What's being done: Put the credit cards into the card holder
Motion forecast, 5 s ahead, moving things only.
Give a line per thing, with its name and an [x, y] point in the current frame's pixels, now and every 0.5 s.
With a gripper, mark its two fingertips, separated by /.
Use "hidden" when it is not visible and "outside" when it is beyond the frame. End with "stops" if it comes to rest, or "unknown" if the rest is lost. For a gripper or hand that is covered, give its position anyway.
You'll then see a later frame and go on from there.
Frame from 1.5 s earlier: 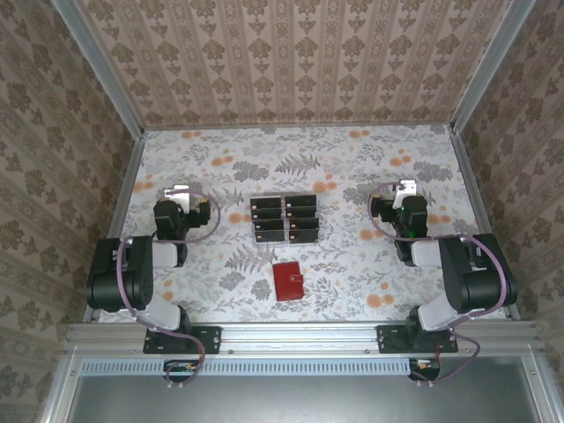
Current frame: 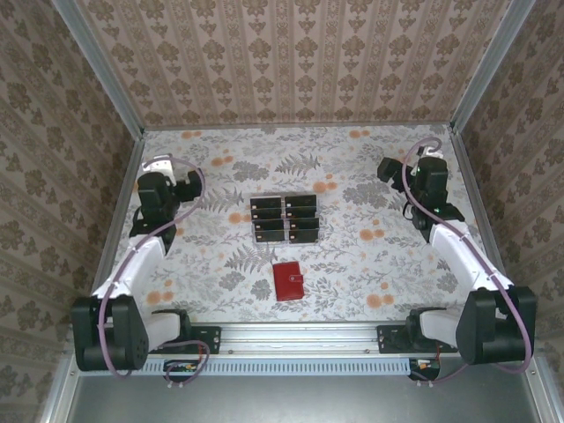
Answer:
clear rack of black cards: [285, 219] [285, 219] [285, 219] [301, 211] [317, 203] [334, 197] stops
robot's left gripper: [163, 176]/[194, 171] [221, 211]/[246, 205] [241, 212]/[265, 206] [254, 206]/[276, 200] [281, 193]/[303, 189] [304, 185]/[326, 182] [296, 186]/[317, 182] [250, 190]/[274, 183] [213, 218]/[241, 207] [211, 227]/[239, 215] [212, 227]/[239, 216]
robot's right gripper: [387, 162]/[416, 174] [328, 225]/[357, 226] [318, 242]/[347, 241] [318, 235]/[347, 236] [344, 221]/[373, 227] [362, 215]/[391, 225] [357, 203]/[385, 212] [312, 255]/[337, 253] [286, 274]/[309, 268] [290, 277]/[310, 271] [291, 277]/[308, 273]

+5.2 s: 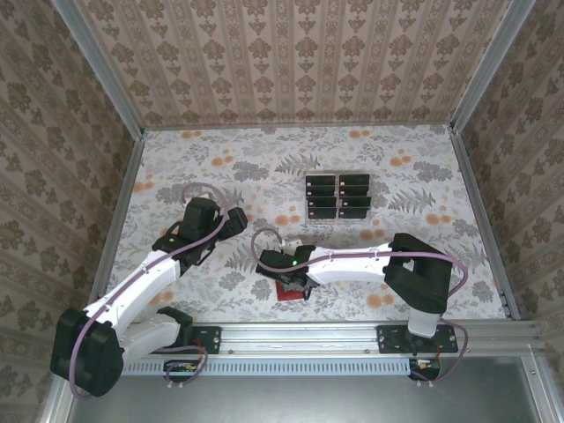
red card holder wallet: [289, 281] [289, 281] [289, 281] [289, 281] [291, 281] [293, 281] [292, 272] [286, 260] stops
robot's left gripper: [212, 227]/[239, 216] [212, 227]/[240, 216] [213, 227]/[240, 216] [213, 227]/[240, 216] [214, 228]/[241, 216] [214, 228]/[241, 217] [233, 237]/[255, 228] [255, 232]/[271, 225] [266, 236]/[281, 231] [278, 235]/[280, 234] [279, 236]/[280, 236]
robot's right gripper: [290, 278]/[309, 273] [288, 278]/[306, 273] [290, 279]/[303, 275] [292, 279]/[303, 275] [294, 278]/[305, 274] [299, 276]/[299, 276] [296, 259]/[296, 259] [293, 253]/[293, 253] [291, 250]/[291, 250] [294, 250]/[294, 250] [313, 253]/[313, 253]

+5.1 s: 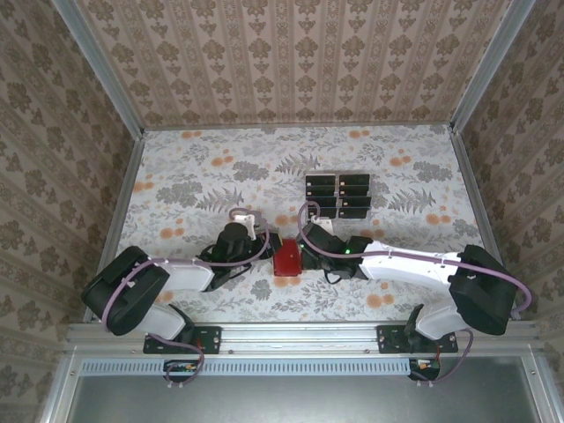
red card holder wallet: [287, 257] [285, 259] [282, 261] [282, 263] [280, 265] stops
robot's left gripper: [278, 238]/[280, 238] [262, 236]/[278, 234] [264, 239]/[279, 238] [262, 245]/[268, 244] [246, 254]/[260, 252] [240, 242]/[259, 241] [241, 258]/[260, 259] [240, 262]/[257, 261] [239, 258]/[256, 258] [234, 241]/[252, 239] [229, 250]/[247, 250]
robot's right gripper: [310, 252]/[310, 252] [297, 248]/[297, 248] [295, 245]/[295, 245] [310, 256]/[310, 256] [312, 256]/[329, 258] [287, 210]/[311, 216] [278, 178]/[302, 189] [272, 177]/[295, 190] [289, 224]/[309, 231] [281, 244]/[295, 245] [280, 253]/[295, 253]

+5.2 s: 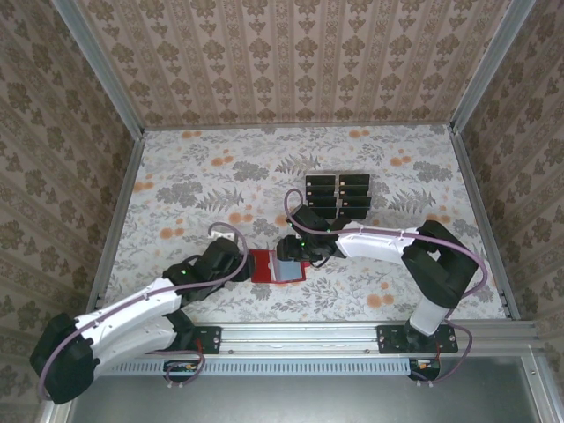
robot's left gripper: [232, 260]/[250, 260] [237, 266]/[250, 266] [236, 263]/[249, 263] [229, 259]/[246, 259] [232, 261]/[251, 261] [242, 269]/[261, 271] [232, 271]/[252, 270] [232, 273]/[253, 271] [237, 269]/[256, 266] [247, 252]/[253, 251] [250, 238]/[266, 236]
robot's right gripper: [281, 254]/[295, 255] [281, 257]/[296, 257] [272, 256]/[286, 257] [267, 255]/[281, 258] [263, 253]/[276, 257] [261, 254]/[273, 259] [263, 254]/[276, 258] [281, 241]/[298, 241] [298, 244]/[300, 244] [317, 252]/[317, 252] [316, 245]/[328, 249]

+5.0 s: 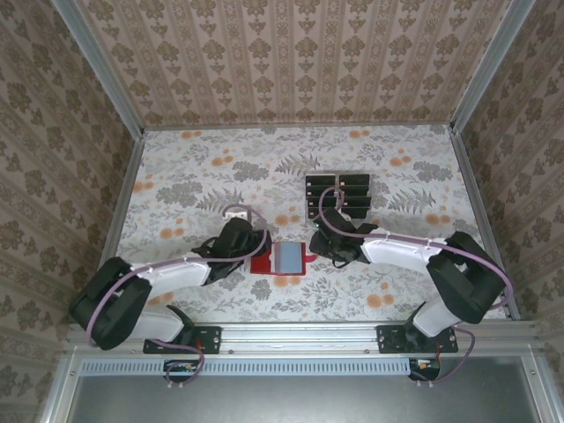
robot's left gripper: [250, 237]/[266, 235] [238, 251]/[257, 251] [238, 261]/[254, 262] [236, 263]/[252, 264] [237, 261]/[254, 263] [240, 254]/[259, 256] [254, 262]/[273, 269] [258, 259]/[277, 265] [253, 259]/[273, 263] stops
robot's right gripper: [316, 245]/[328, 249] [288, 234]/[303, 236] [283, 245]/[298, 246] [283, 249]/[297, 250] [274, 250]/[288, 252] [272, 248]/[286, 251] [269, 248]/[285, 251] [269, 248]/[285, 251] [271, 248]/[288, 252] [276, 250]/[294, 255] [277, 249]/[294, 254]

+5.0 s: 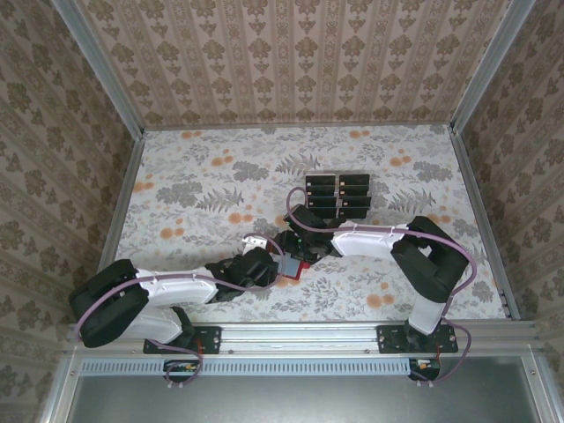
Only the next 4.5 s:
robot's left gripper: [252, 260]/[271, 264] [250, 257]/[271, 261] [230, 248]/[257, 251] [221, 252]/[249, 253] [223, 252]/[253, 251] [227, 249]/[257, 248] [229, 249]/[258, 249] [227, 245]/[257, 243] stops
robot's right gripper: [277, 249]/[294, 254] [270, 244]/[287, 250] [253, 238]/[270, 243] [253, 236]/[270, 239] [299, 258]/[318, 260] [308, 260]/[315, 261] [309, 247]/[312, 247] [304, 215]/[323, 213] [310, 212]/[323, 202] [317, 216]/[327, 205]

